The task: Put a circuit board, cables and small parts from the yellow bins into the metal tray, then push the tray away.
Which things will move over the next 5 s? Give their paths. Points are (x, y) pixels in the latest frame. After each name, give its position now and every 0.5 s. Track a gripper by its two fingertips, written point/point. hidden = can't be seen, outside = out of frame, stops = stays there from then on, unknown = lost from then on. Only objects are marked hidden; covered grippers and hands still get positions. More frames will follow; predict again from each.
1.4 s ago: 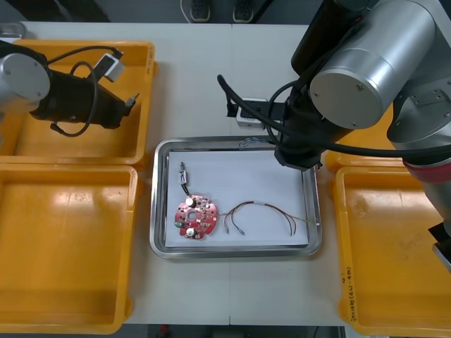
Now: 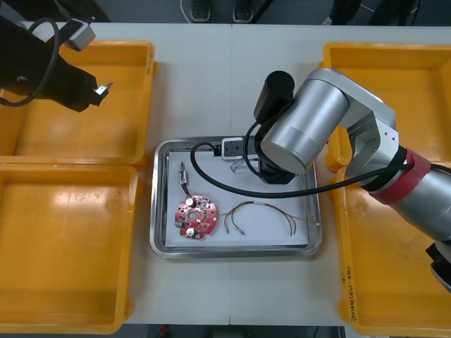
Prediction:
blue and white wire bundle: (265, 166) hidden hidden hidden hidden hidden (263, 155) stops
small metal part with black lead: (101, 91) (96, 90) (90, 90) (87, 89) hidden hidden hidden hidden hidden hidden hidden
robot's left gripper: (99, 102)/(96, 100) (86, 108)/(81, 107) (80, 102)/(75, 102) (83, 103)/(78, 102) (89, 104)/(85, 103) (127, 126)/(122, 124) (177, 152)/(173, 150) (200, 173)/(196, 171) (207, 178)/(203, 176) stops
robot's right gripper: (267, 163)/(267, 159) (267, 172)/(267, 150) (271, 173)/(271, 151) (288, 171)/(288, 148) (305, 125)/(313, 100) (357, 104)/(375, 84) (417, 118)/(441, 104) (443, 153)/outside (441, 180)/outside (430, 197)/outside (428, 204)/outside

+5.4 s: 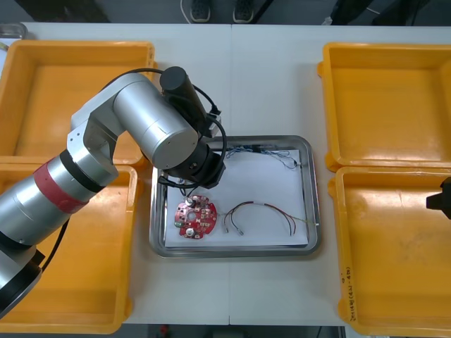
robot's left gripper: (215, 180)/(196, 173) (216, 179)/(195, 171) (175, 156)/(152, 149) (115, 128)/(90, 125) (64, 148)/(38, 148) (27, 167)/(0, 170) (14, 189)/outside stops
robot's right gripper: (428, 204)/outside (428, 204)/outside (419, 205)/(446, 206) (380, 181)/(403, 176) (328, 194)/(348, 181) (289, 211)/(302, 188) (270, 233)/(273, 206) (257, 251)/(258, 224) (243, 259)/(245, 233) (242, 271)/(242, 245) (235, 266)/(235, 241)

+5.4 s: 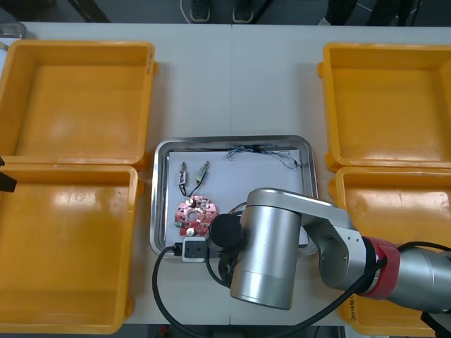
blue and white wire bundle: (263, 155) (263, 155) (265, 152) (265, 143) (265, 130) (268, 118) (266, 107) (266, 97) (266, 88) (267, 78) (265, 71)
small metal part with black lead: (199, 177) (199, 177) (202, 173) (202, 165) (204, 153) (207, 139) (206, 127) (206, 117) (207, 105) (208, 94) (207, 87)
metal tray lined with white paper: (235, 196) (235, 196) (236, 193) (237, 183) (239, 169) (241, 154) (240, 141) (239, 130) (239, 119) (238, 109) (237, 101)
round red circuit board: (196, 217) (196, 217) (197, 212) (198, 204) (201, 191) (205, 175) (203, 163) (203, 151) (203, 139) (203, 127) (202, 119)
small metal part with black lead: (183, 177) (183, 177) (185, 173) (185, 166) (187, 155) (190, 140) (190, 128) (190, 117) (192, 106) (193, 94) (192, 87)
red and black wire harness: (264, 216) (264, 216) (264, 212) (265, 202) hidden hidden hidden hidden hidden hidden hidden
robot's right gripper: (235, 266)/(235, 241) (237, 263)/(237, 238) (237, 252)/(237, 245) (239, 243)/(239, 237) (243, 226)/(243, 220) (246, 210)/(246, 204) (243, 195)/(242, 190) (243, 183)/(243, 178) (239, 171)/(240, 166) (238, 158)/(238, 153) (239, 150)/(239, 145)

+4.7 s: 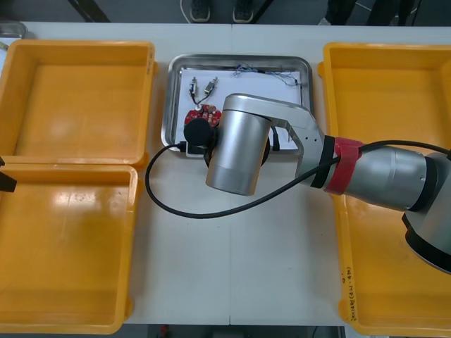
blue and white wire bundle: (267, 74) (264, 69) (261, 61) (262, 52) (264, 44) (265, 40) (266, 39) hidden (266, 39) stops
small metal part with black lead: (209, 89) (206, 85) (204, 78) (205, 70) (208, 61) (210, 56) (211, 55) hidden (211, 55) stops
metal tray lined with white paper: (237, 104) (236, 98) (236, 89) (237, 80) (240, 72) (241, 68) stops
round red circuit board: (203, 122) (202, 117) (202, 110) (203, 100) (206, 92) (208, 87) stops
small metal part with black lead: (193, 89) (191, 85) (189, 79) (190, 71) (194, 62) (196, 57) (197, 56) hidden (197, 56) stops
red and black wire harness: hidden hidden (264, 108) (265, 98) (267, 90) (268, 86) stops
robot's right gripper: (239, 153)/(239, 148) (237, 148)/(237, 143) (239, 137)/(239, 132) (240, 124)/(240, 119) (243, 114)/(243, 110) (245, 110)/(245, 105) (243, 115)/(244, 94) (241, 122)/(245, 98) (274, 120)/(288, 97) (317, 127)/(342, 116) (384, 154)/(410, 150)

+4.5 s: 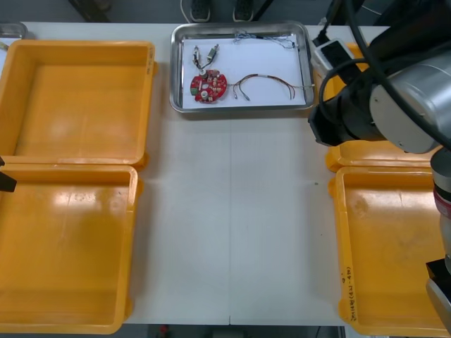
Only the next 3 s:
robot's right gripper: (317, 127)/(342, 116) (384, 154)/(410, 150) (428, 185)/outside (447, 203)/outside (447, 206)/outside stops

